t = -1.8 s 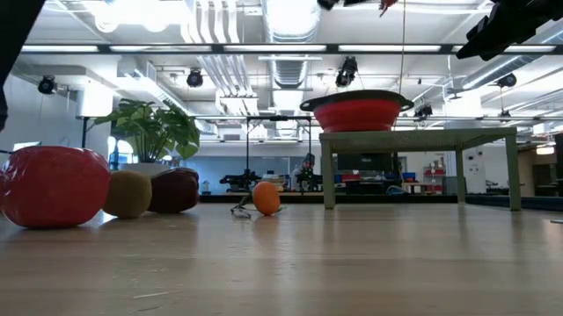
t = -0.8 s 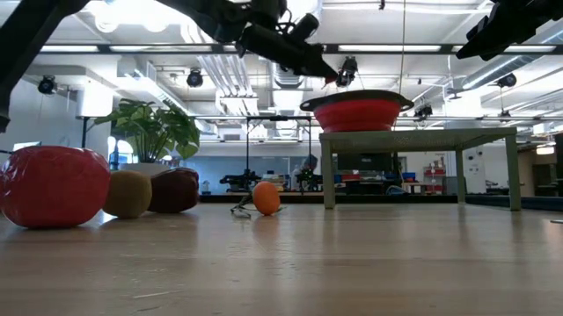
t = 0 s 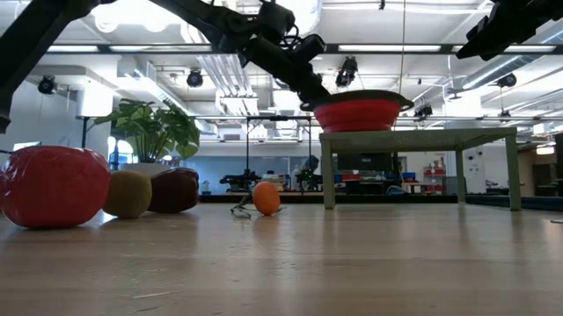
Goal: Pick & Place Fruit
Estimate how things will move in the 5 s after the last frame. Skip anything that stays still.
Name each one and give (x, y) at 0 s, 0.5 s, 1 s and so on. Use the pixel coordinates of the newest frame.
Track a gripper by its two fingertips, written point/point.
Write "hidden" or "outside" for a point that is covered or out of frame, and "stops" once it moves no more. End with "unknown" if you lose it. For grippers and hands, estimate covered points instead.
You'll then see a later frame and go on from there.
orange with leafy stem: (265, 198) (265, 198) (265, 198) (265, 198) (265, 198) (265, 198) (267, 198) (274, 193) (283, 183) (303, 151) (342, 84)
robot's left gripper: (326, 90)/(331, 96) (340, 62)/(343, 68) (313, 73)/(305, 75) (264, 118)/(251, 118) (241, 170)/(227, 173) (241, 199)/(227, 203) (236, 206)/(229, 208) (238, 211)/(237, 211) (238, 209)/(237, 209) (268, 169)/(268, 169) (310, 109)/(310, 109)

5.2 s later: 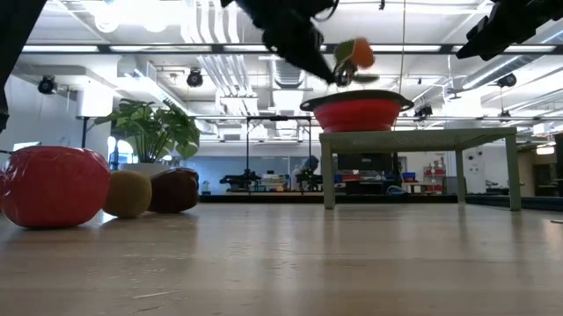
orange with leafy stem: (357, 57) (349, 68) (341, 79) (339, 89) (340, 94) stops
robot's left gripper: (328, 80)/(328, 80) (332, 66)/(332, 66) (318, 85)/(318, 85) (313, 95)/(313, 96) (310, 86)/(309, 92) (290, 73)/(288, 78) (229, 82)/(226, 81) (166, 61)/(151, 47) (103, 81)/(72, 69) (61, 111)/outside (88, 119)/(41, 117)

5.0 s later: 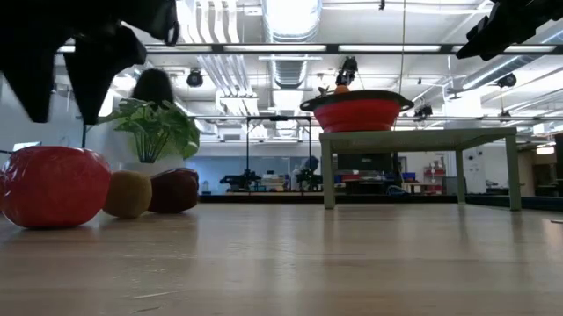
large glossy red fruit: (55, 187) (55, 187) (55, 187) (55, 187) (52, 187) (52, 187) (22, 164) (84, 129) (251, 58) (339, 20) (355, 16)
robot's left gripper: (88, 119)/(41, 117) (99, 117)/(61, 117) (94, 116)/(52, 117) (84, 148)/(39, 154) (76, 173)/(25, 184) (73, 174)/(27, 185) (40, 169)/outside (52, 152)/outside (282, 68)/(284, 6) (336, 32)/outside (343, 35)/outside
robot's right gripper: (458, 57)/(458, 57) (458, 57)/(458, 57) (458, 57)/(458, 57) (458, 57)/(458, 57) (458, 57)/(458, 57) (458, 57)/(458, 57) (458, 57)/(458, 57) (458, 57)/(458, 57) (445, 20)/(444, 20) (421, 25)/(421, 25) (423, 2)/(423, 2)

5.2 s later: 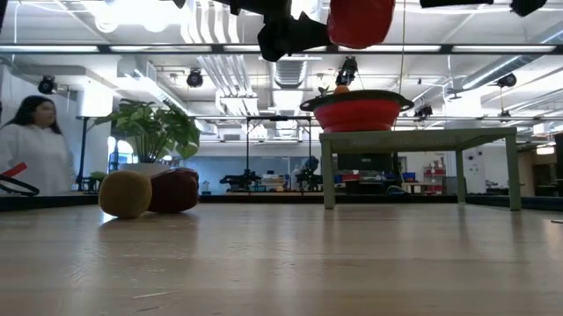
large glossy red fruit: (362, 15) (362, 13) (362, 11) (363, 8) (363, 4) (363, 0) hidden hidden hidden hidden hidden
robot's left gripper: (343, 34)/outside (345, 33)/outside (344, 34)/outside (348, 23)/outside (354, 2)/outside outside outside outside outside outside outside
robot's right gripper: (422, 3)/(422, 2) (409, 7)/(409, 7) (407, 2)/outside outside outside outside outside outside outside outside outside

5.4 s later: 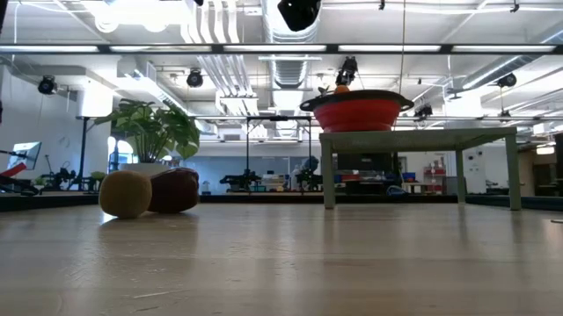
large glossy red fruit: hidden hidden hidden hidden hidden hidden hidden hidden (373, 16) (372, 38) (361, 66)
robot's right gripper: outside outside outside outside outside outside outside outside (362, 14)/(366, 5) (363, 52)/(369, 47) (350, 76)/(358, 75)

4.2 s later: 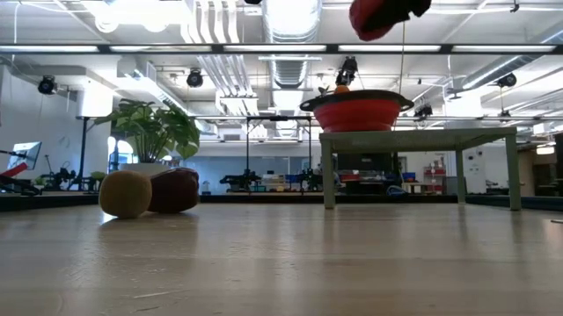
large glossy red fruit: (373, 16) (369, 51) (355, 76) (354, 90) (354, 99) stops
robot's left gripper: outside outside outside outside outside outside outside outside outside (230, 78)/(225, 47) (141, 109)/(133, 97)
robot's right gripper: (363, 29)/(368, 23) (361, 63)/(368, 59) (349, 88)/(358, 87) (344, 104)/(352, 103) (345, 107)/(353, 104) (349, 100)/(357, 98) (357, 96)/(364, 94) (382, 77)/(384, 84) (402, 43)/(395, 64) (425, 67)/(411, 84) (426, 57)/(405, 75)

